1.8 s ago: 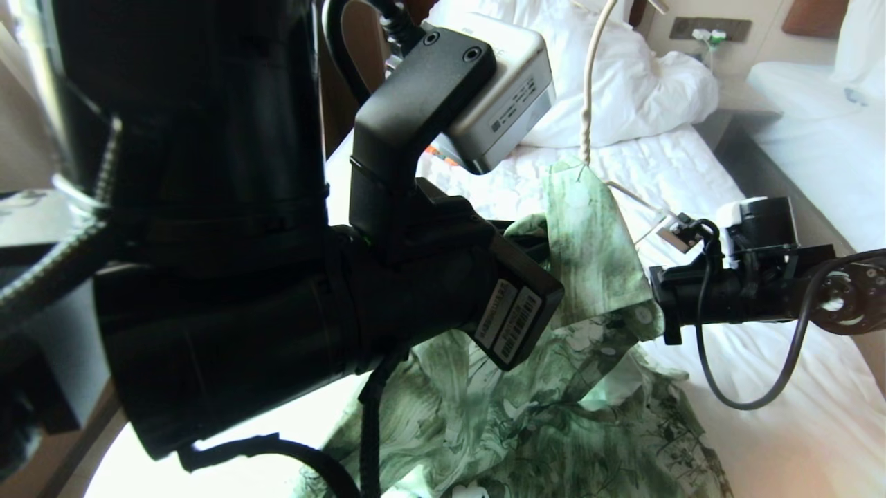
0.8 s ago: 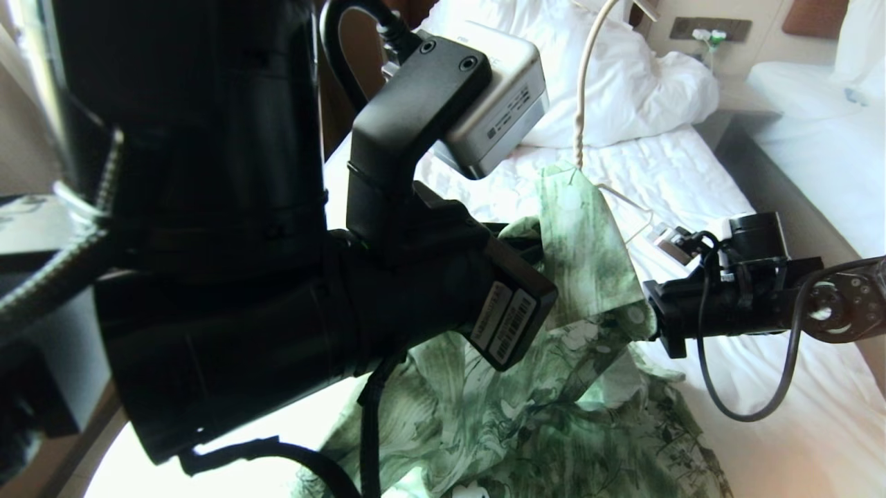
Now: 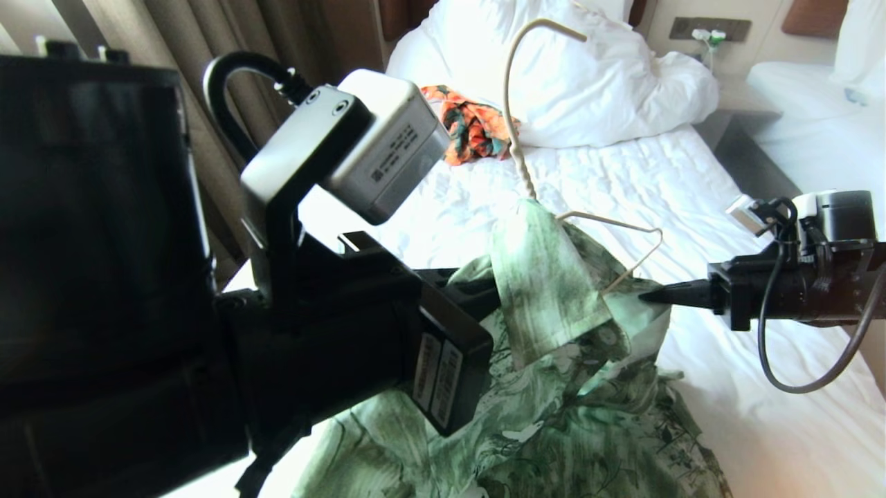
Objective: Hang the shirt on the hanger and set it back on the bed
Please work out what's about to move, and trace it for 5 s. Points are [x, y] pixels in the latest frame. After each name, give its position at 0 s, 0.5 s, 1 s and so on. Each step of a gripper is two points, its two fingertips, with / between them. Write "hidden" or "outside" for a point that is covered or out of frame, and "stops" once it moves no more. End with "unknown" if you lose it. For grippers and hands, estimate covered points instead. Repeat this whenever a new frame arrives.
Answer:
green patterned shirt: [515, 401] [518, 395] [525, 382] [552, 419] [554, 434] [560, 423] [568, 408] [597, 389] [626, 369] [668, 325] [671, 290]
cream wire hanger: [543, 208] [561, 179] [600, 143] [622, 203] [579, 268] [577, 256] [581, 232] [614, 214] [646, 196] [675, 131] [682, 74]
robot's left gripper: [502, 280]/[507, 284] [523, 258]/[530, 263] [560, 212]/[568, 216] [577, 267]/[586, 272] [530, 348]/[536, 353] [507, 334]/[513, 339] [545, 299]/[551, 303] [601, 304]/[607, 307] [624, 259]/[631, 261] [650, 197]/[657, 199] [655, 121]/[661, 121]
robot's right gripper: [642, 295]/[642, 295] [642, 292]/[642, 292] [630, 304]/[630, 304] [627, 298]/[627, 298] [629, 299]/[629, 298] [654, 281]/[654, 281] [672, 251]/[672, 251] [695, 214]/[695, 213] [728, 213]/[728, 213] [783, 219]/[782, 218] [808, 211]/[806, 210]

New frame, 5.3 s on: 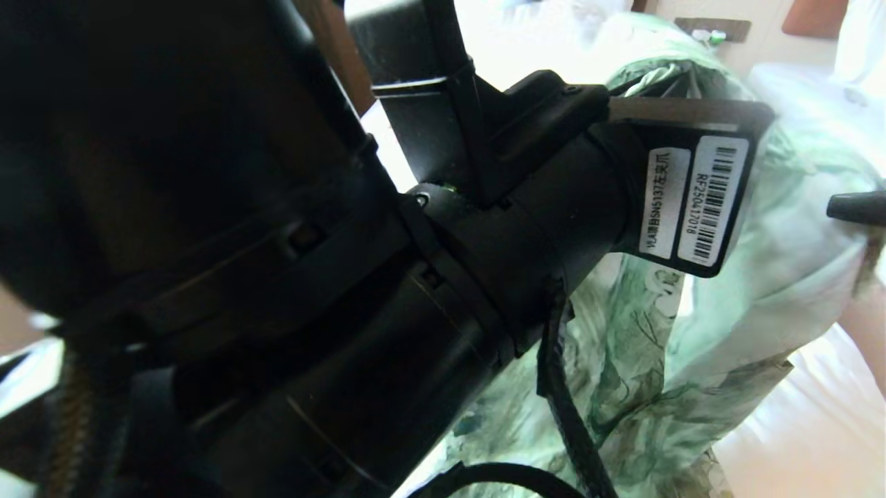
green patterned shirt: [658, 284] [655, 295] [652, 307] [649, 313] [646, 316] [644, 318] [641, 319] [639, 320] stops
cream wire hanger: [678, 62] [678, 97] [678, 131] [680, 147] stops
robot's left gripper: [667, 90]/[672, 91] [680, 129]/[686, 130] [680, 133]/[685, 134] [684, 134]/[689, 135] [686, 137]/[691, 138] [697, 140]/[703, 140] [698, 137]/[704, 137] [698, 135]/[704, 136] [696, 133]/[701, 134] [694, 131]/[700, 132] [690, 127]/[695, 128]
robot's right gripper: [822, 202]/[806, 196] [874, 185]/[802, 171] [840, 224]/[775, 202] [747, 271]/[739, 255] [711, 312]/[735, 288] [708, 339]/[743, 295] [732, 357]/[760, 298] [750, 367]/[776, 302] [720, 300]/[727, 295] [684, 265]/[706, 264] [662, 250]/[703, 255]

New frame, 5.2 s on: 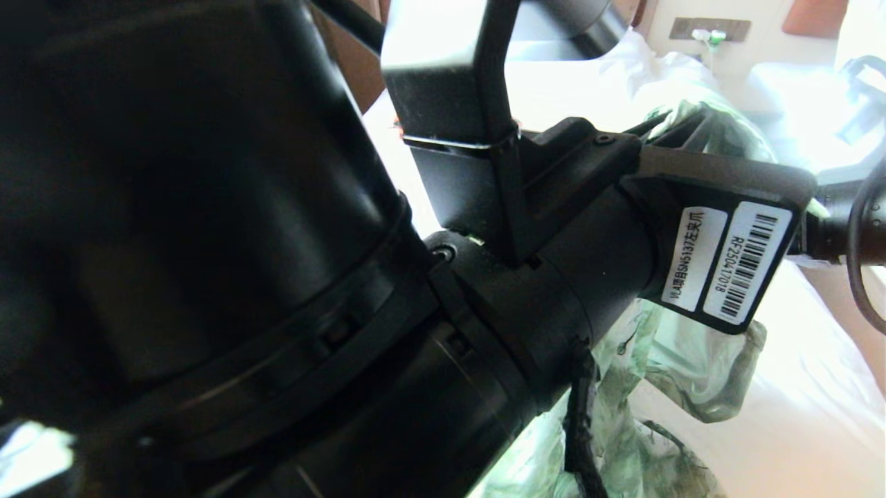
green patterned shirt: [630, 318] [629, 318] [626, 318] [625, 318] [623, 316] [616, 309] [608, 307] [601, 298] [595, 288] [589, 281] [586, 278]
cream wire hanger: [685, 145] [684, 145] [681, 145] [681, 145] hidden hidden hidden hidden hidden [651, 228] [647, 228]
robot's left gripper: [689, 126]/[694, 127] [687, 128]/[692, 128] [683, 128]/[689, 129] [684, 125]/[690, 126] [683, 124]/[689, 124] [684, 123]/[690, 124] [689, 123]/[695, 123] [686, 108]/[691, 108] [681, 80]/[687, 80] [679, 75]/[685, 75] [674, 69]/[680, 70]
robot's right gripper: [660, 231]/[704, 243] [653, 220]/[700, 246] [648, 208]/[694, 243] [626, 211]/[673, 247] [605, 212]/[653, 248] [615, 219]/[638, 236] [634, 220]/[636, 221] [650, 217]/[652, 219] [640, 211]/[667, 233] [648, 246]/[696, 277] [638, 277]/[694, 317]

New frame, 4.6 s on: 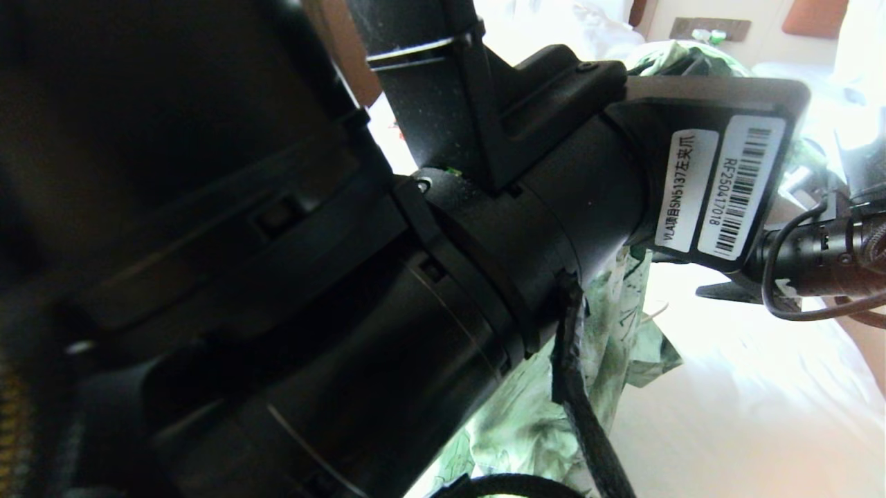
green patterned shirt: [588, 279] [586, 278] [584, 276] [583, 275] [609, 287] [659, 300] hidden hidden hidden [644, 380] [607, 380]
robot's left gripper: [678, 74]/[684, 75] [673, 67]/[679, 68] [672, 64]/[678, 65] [671, 61]/[677, 61] [656, 64]/[661, 64] [746, 81]/[753, 82] outside outside [879, 296]/[885, 301] [742, 243]/[746, 246] [696, 213]/[737, 249]
robot's right gripper: [649, 258]/[700, 290] [633, 282]/[689, 323] [606, 286]/[660, 329] [625, 301]/[629, 305] [659, 279]/[661, 281] [674, 235]/[676, 238] [676, 210]/[678, 213] [704, 177]/[706, 180] [719, 161]/[721, 165] [728, 146]/[730, 150] [728, 140]/[730, 144]

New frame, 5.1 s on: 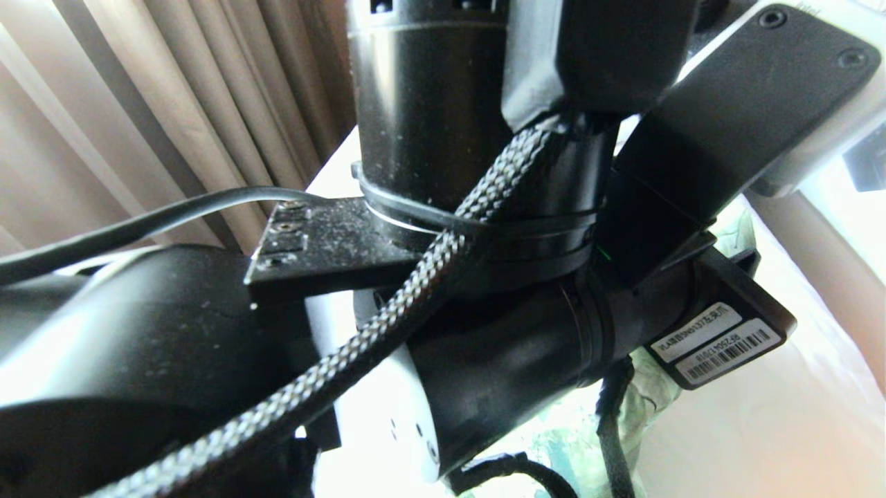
green patterned shirt: [602, 380] [614, 371] [626, 362] [658, 350] [686, 339] [689, 339] [692, 339] [701, 326] [699, 310] [663, 311] [642, 329]
cream wire hanger: hidden hidden [706, 214] [745, 183] [779, 155] [787, 155] [795, 155] [802, 141] [808, 125] [782, 135] [752, 163]
robot's left gripper: [687, 210]/[738, 256] [570, 146]/[652, 211] [382, 169]/[383, 170] [271, 196]/[273, 197] [234, 219]/[236, 220] [193, 243]/[195, 244] [156, 251]/[158, 252] [146, 247]/[148, 248] [141, 249]/[143, 250] [244, 272]/[245, 273] [423, 293]/[425, 294]
robot's right gripper: [728, 139]/[730, 143] [726, 137]/[729, 141] [728, 125]/[731, 128] [772, 62]/[775, 65] [808, 42]/[811, 46] [826, 39]/[830, 42] [823, 46]/[827, 48] [828, 35]/[832, 37] [857, 5]/[862, 7] [810, 33]/[814, 36] [769, 92]/[774, 93]

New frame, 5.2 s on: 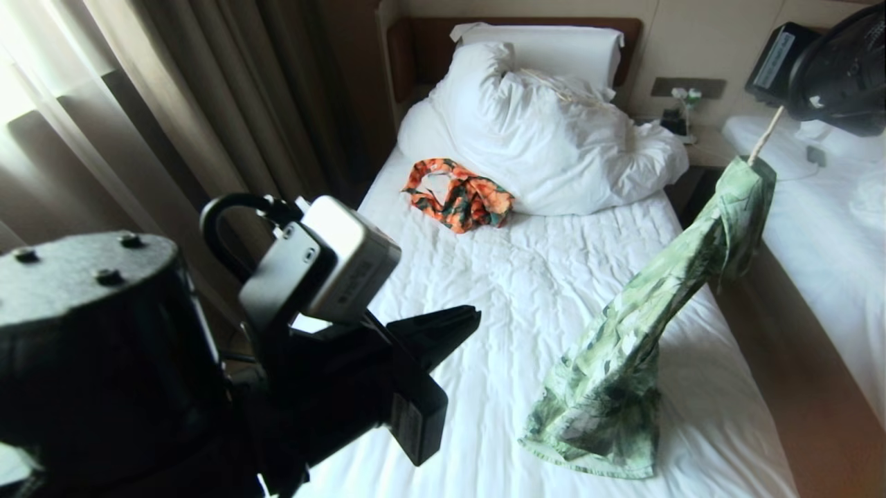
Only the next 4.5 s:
cream wire hanger: [748, 169] [741, 170] [752, 165] [746, 167] [742, 169] [735, 174] [729, 179] [727, 179] [738, 170] [745, 163]
robot's left gripper: [472, 315]/[474, 317] [536, 342]/[571, 373] [545, 317]/[604, 365] [577, 319]/[649, 375] [597, 336]/[633, 363] [575, 346]/[576, 347] [551, 359]/[553, 360] [522, 348]/[559, 378] [440, 364]/[441, 365] [301, 328]/[302, 328]
robot's right gripper: [763, 98]/[767, 99] [758, 103]/[762, 105] [771, 97]/[775, 99] [764, 99]/[768, 101] [760, 102]/[764, 103] [760, 91]/[764, 92] [760, 91]/[764, 92] [748, 97]/[752, 99] [763, 82]/[767, 84] [788, 56]/[792, 58]

